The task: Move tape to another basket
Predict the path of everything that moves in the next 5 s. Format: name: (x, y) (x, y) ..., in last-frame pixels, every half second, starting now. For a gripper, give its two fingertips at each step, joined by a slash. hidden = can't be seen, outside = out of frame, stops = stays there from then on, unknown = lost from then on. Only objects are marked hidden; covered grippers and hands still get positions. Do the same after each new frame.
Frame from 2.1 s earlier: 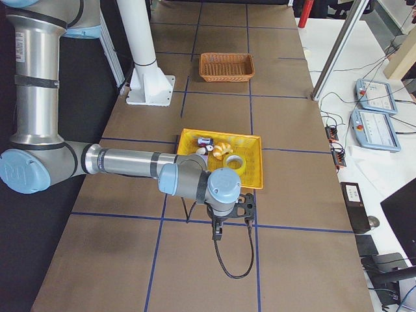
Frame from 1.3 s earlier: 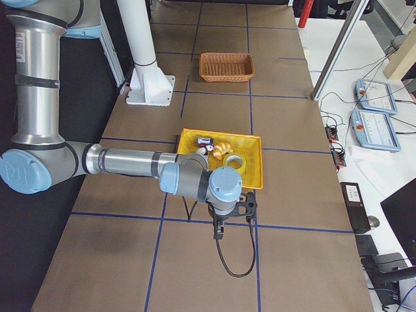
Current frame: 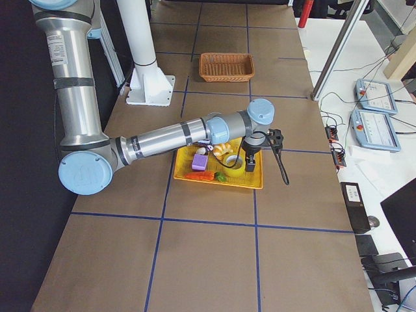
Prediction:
yellow tape roll: (234, 164) (234, 164) (234, 164) (234, 164) (234, 164) (238, 156) (242, 148) (244, 137) (239, 113) (234, 90) (227, 68)
robot's left gripper: outside outside outside outside outside outside outside outside (237, 8)/(235, 11) (235, 26)/(236, 26) (229, 35)/(233, 30)
robot's right gripper: (247, 151)/(247, 170) (245, 150)/(245, 168) (239, 155)/(239, 171) (233, 163)/(232, 179) (231, 165)/(230, 181) (231, 168)/(230, 177) (235, 166)/(235, 169) (244, 140)/(244, 144) (244, 111)/(243, 114) (237, 95)/(236, 98) (227, 77)/(226, 80)

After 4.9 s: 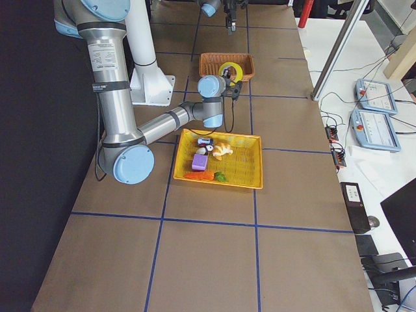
yellow tape roll: (230, 73) (220, 58) (210, 43) (200, 34) (196, 32) (196, 32) (196, 32) (197, 31) (197, 31) (205, 32) (213, 33)
robot's left gripper: (231, 34)/(234, 31) (225, 33)/(231, 24) (213, 32)/(221, 18) (206, 32)/(214, 17) (202, 32)/(211, 17) (198, 33)/(207, 18) (197, 33)/(205, 19) (200, 29)/(202, 26) (202, 27)/(202, 27) (210, 23)/(210, 23) (217, 32)/(217, 31)
robot's right gripper: (229, 82)/(228, 86) (220, 64)/(219, 67) (209, 50)/(208, 53) (197, 40)/(196, 43) (195, 39)/(194, 43) (195, 40)/(194, 43) (194, 41)/(193, 44) (194, 38)/(192, 46) (195, 35)/(190, 51) (197, 36)/(192, 52) (216, 47)/(213, 65)

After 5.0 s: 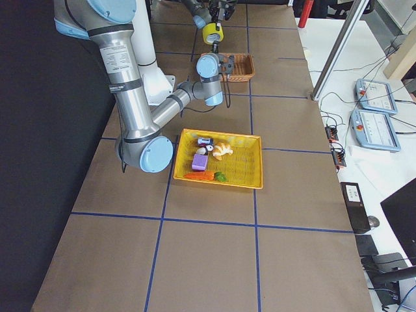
yellow tape roll: (213, 33) (216, 40) (219, 47) (223, 54) (226, 60) (230, 65) stops
robot's left gripper: (217, 32)/(217, 31) (220, 45)/(220, 45) (221, 53)/(221, 53) (223, 61)/(223, 61) (226, 66)/(226, 66) (229, 59)/(226, 65) (240, 37)/(236, 45) (247, 16)/(243, 22) (246, 2)/(242, 8) outside/(239, 3) outside
robot's right gripper: (216, 47)/(213, 65) (239, 74)/(239, 92) (248, 107)/(251, 123) (249, 128)/(256, 143) (248, 139)/(255, 154) (247, 141)/(253, 158) (241, 151)/(247, 168) (231, 181)/(236, 203) (225, 200)/(227, 224) stops

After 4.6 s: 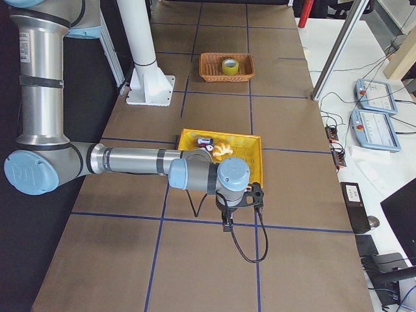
robot's left gripper: outside/(239, 2) outside outside outside outside outside outside stops

